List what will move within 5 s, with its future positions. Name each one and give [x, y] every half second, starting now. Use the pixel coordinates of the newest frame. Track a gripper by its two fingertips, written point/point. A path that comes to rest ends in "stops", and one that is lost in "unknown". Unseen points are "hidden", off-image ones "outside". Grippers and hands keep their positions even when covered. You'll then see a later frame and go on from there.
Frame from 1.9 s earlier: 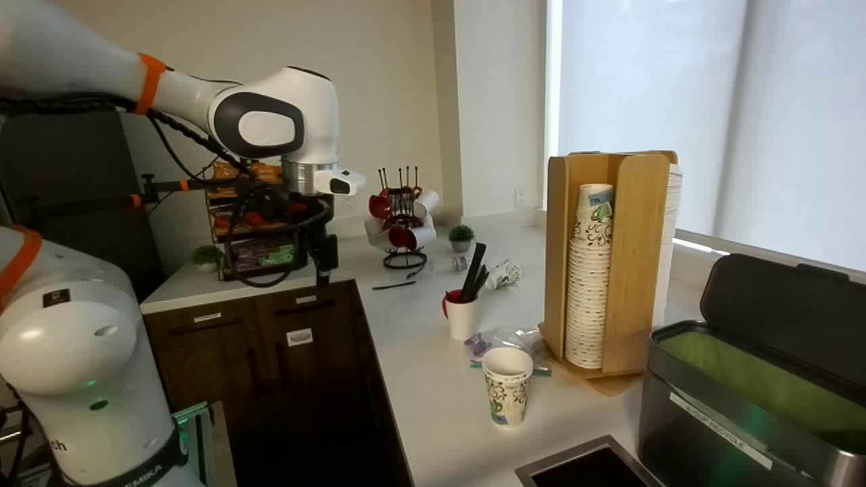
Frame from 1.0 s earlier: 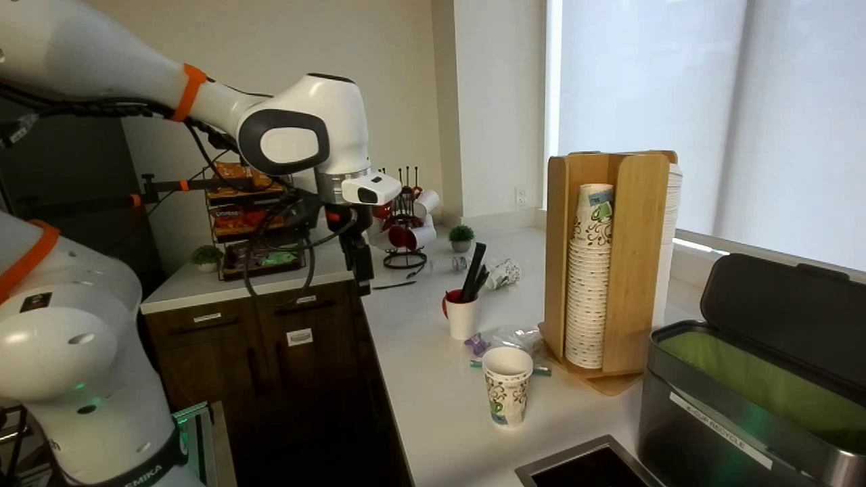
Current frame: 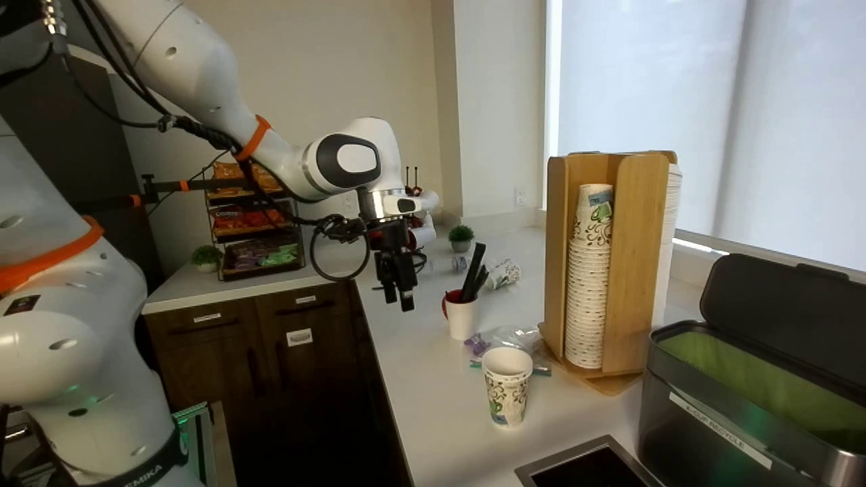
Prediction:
gripper: [409, 310]/[393, 303] [427, 305]/[407, 301] [464, 324]/[438, 326] [468, 324]/[441, 325] [479, 337]/[448, 337] [489, 334]/[458, 336] [493, 348]/[461, 350] [498, 357]/[467, 359] [491, 362]/[478, 363] [484, 361]/[484, 361] [483, 333]/[482, 333]

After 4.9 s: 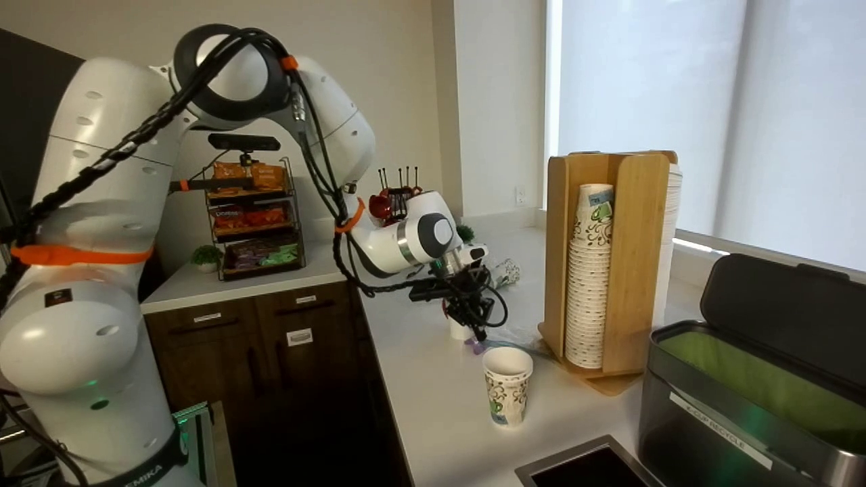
clear zip bag with teal seal: [513, 338] [517, 326] [515, 326] [524, 329] [526, 337] [524, 339] [523, 338] [516, 334] [507, 327] [499, 321] [493, 320]
gripper: [483, 337]/[482, 337] [491, 313]/[490, 313] [481, 298]/[481, 298] [477, 317]/[477, 316] [480, 318]/[480, 318] [472, 312]/[472, 311] [475, 317]/[475, 316] [479, 309]/[478, 308] [469, 282]/[468, 282] [464, 290]/[464, 289] [468, 281]/[467, 281]

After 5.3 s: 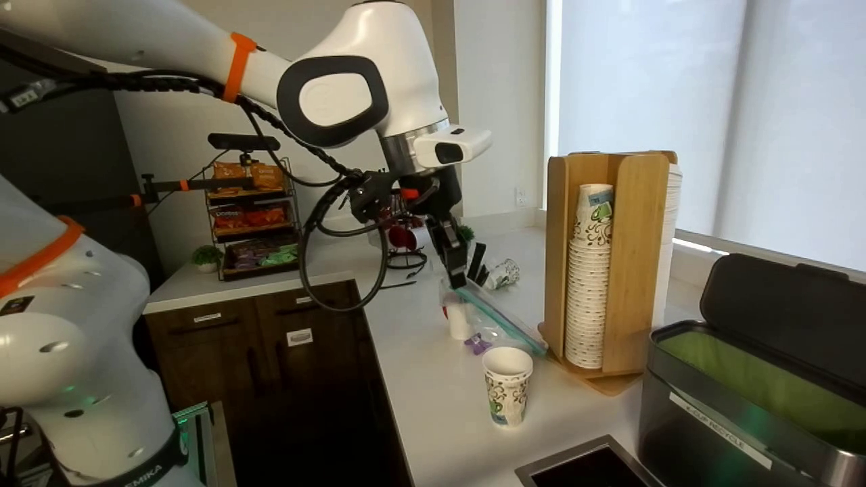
clear zip bag with teal seal: [490, 319] [495, 327] [500, 335] [506, 340] [519, 340] [508, 351] [492, 348] [493, 348] [494, 349] [490, 350] [479, 350]
gripper: [460, 287]/[459, 286] [469, 295]/[469, 294] [469, 303]/[469, 302] [481, 305]/[481, 304] [496, 302]/[496, 302] [477, 313]/[476, 312] [463, 307]/[463, 306] [464, 308]/[463, 307] [466, 306]/[465, 306] [462, 315]/[462, 315] [472, 315]/[471, 315]

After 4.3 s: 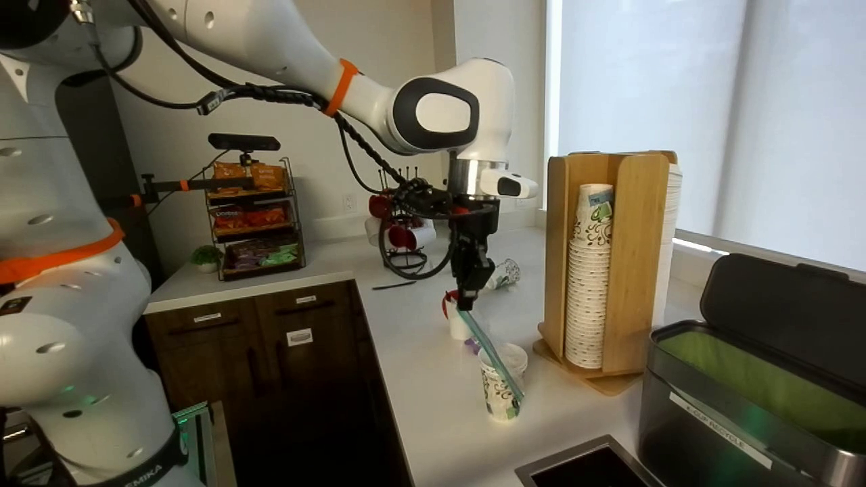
clear zip bag with teal seal: [494, 350] [483, 350] [471, 349] [466, 346] [464, 342] [483, 337] [489, 338] [499, 348] [507, 355] [515, 353] [506, 349]
gripper: [465, 311]/[465, 310] [465, 317]/[464, 317] [467, 313]/[466, 313] [447, 298]/[447, 297] [458, 297]/[458, 296] [477, 293]/[477, 292] [483, 289]/[483, 289] [494, 303]/[494, 303] [500, 312]/[499, 312] [506, 309]/[505, 308] [495, 304]/[494, 304]

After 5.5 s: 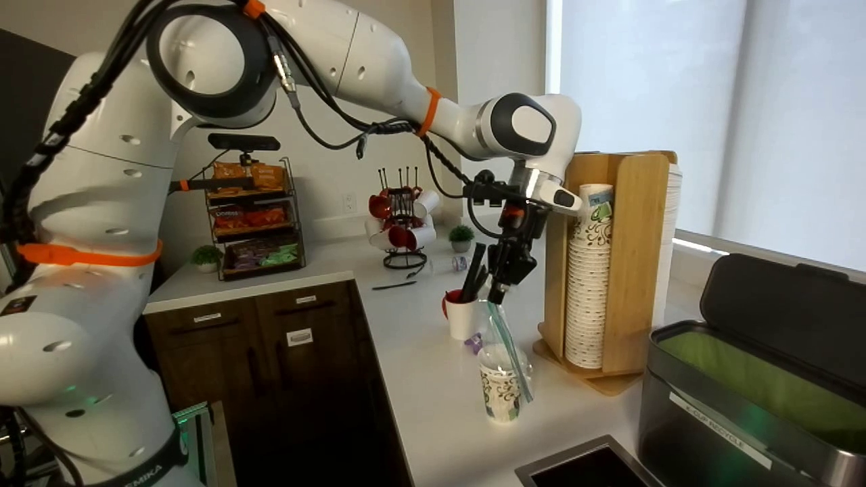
clear zip bag with teal seal: [506, 349] [514, 353] [511, 356] [513, 361] [517, 360] [523, 358] [528, 357] [526, 355] [514, 346] [500, 350] [494, 351]
gripper: [495, 304]/[495, 304] [502, 315]/[501, 315] [486, 319]/[485, 318] [483, 326]/[482, 326] [491, 327]/[490, 327] [491, 323]/[490, 323] [497, 326]/[496, 326] [494, 327]/[493, 327] [479, 331]/[478, 332] [465, 340]/[462, 340] [471, 338]/[443, 341]

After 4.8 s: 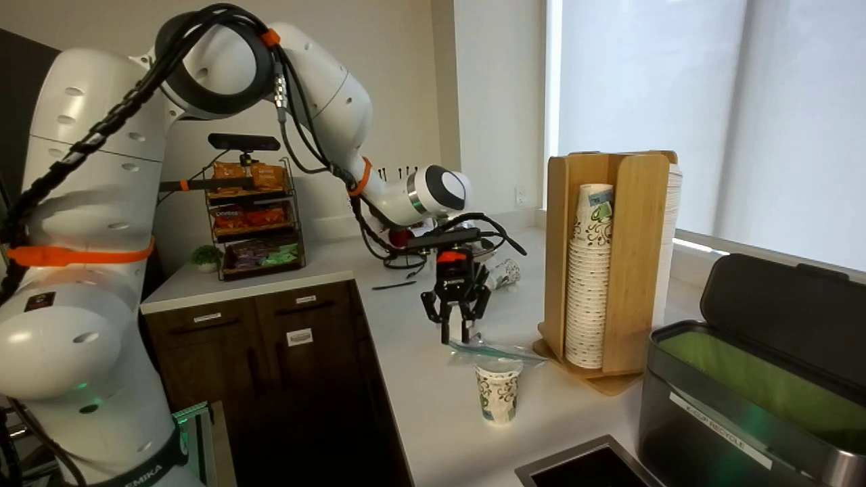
gripper: [466, 342]/[448, 344] [483, 315]/[443, 322] [492, 300]/[453, 306] [502, 318]/[466, 314] [508, 321]/[486, 318] [501, 326]/[499, 325] [498, 334]/[498, 334] [502, 363]/[502, 363] [501, 368]/[501, 368] [491, 370]/[491, 370] [493, 384]/[493, 384]

